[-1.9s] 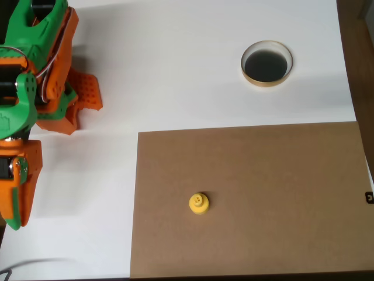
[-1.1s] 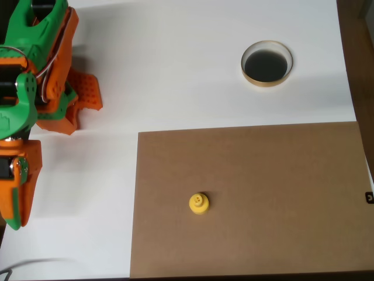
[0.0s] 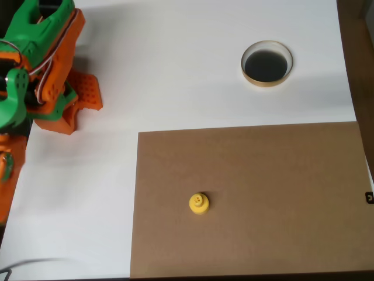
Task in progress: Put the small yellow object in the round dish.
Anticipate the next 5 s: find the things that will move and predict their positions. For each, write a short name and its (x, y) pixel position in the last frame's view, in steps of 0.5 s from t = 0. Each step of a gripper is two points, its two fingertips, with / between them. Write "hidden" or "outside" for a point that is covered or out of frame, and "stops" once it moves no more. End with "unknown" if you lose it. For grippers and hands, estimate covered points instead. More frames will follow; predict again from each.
gripper: outside (13, 221)/(2, 232) (63, 214)/(64, 226) (101, 209)/(110, 222) (126, 211)/(140, 225) (160, 201)/(184, 217) (187, 196)/(213, 209) (186, 201)/(209, 214) (191, 200)/(213, 213) (192, 202)/(212, 214) (191, 202)/(202, 208)

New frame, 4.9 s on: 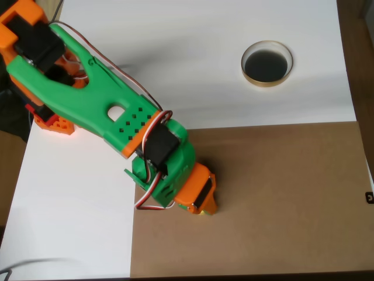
small yellow knobbed cylinder: (199, 204) hidden hidden (228, 112) (245, 79) (259, 63) (262, 61) (265, 61) (269, 61) stops
gripper: (191, 202)/(205, 210) (188, 198)/(198, 203) (209, 155)/(221, 156) (220, 117)/(232, 115) (244, 78)/(256, 73) (255, 62)/(266, 57) (257, 59)/(268, 54) (259, 66)/(274, 59) (259, 67)/(287, 53) (220, 89)/(246, 73) (197, 155)/(226, 150)

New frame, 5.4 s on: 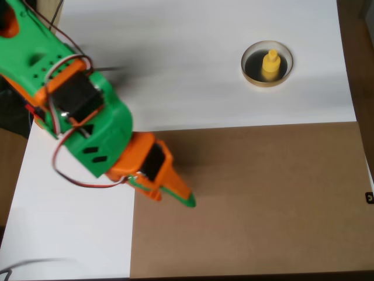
gripper: (163, 200)/(189, 205) (123, 216)/(136, 228) (78, 231)/(72, 249) (65, 222)/(55, 236) (71, 213)/(69, 218) (72, 212)/(72, 212) stops

